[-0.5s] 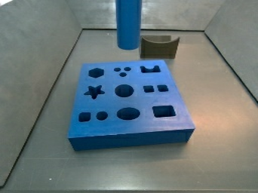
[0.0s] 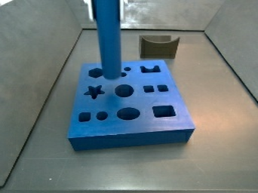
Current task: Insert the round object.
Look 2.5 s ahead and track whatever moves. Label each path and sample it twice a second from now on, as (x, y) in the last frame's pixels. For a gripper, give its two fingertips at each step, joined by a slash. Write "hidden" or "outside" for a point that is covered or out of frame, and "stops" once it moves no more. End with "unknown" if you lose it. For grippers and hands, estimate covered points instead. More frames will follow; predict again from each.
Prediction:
blue cylinder peg: (109, 35) (121, 48) (123, 56) (122, 63) (121, 70) (121, 74)
robot gripper: (92, 21)/(122, 21) (105, 35)/(135, 35) (108, 44)/(136, 45) (107, 52)/(135, 54) (107, 59)/(133, 63) (107, 64)/(132, 68)

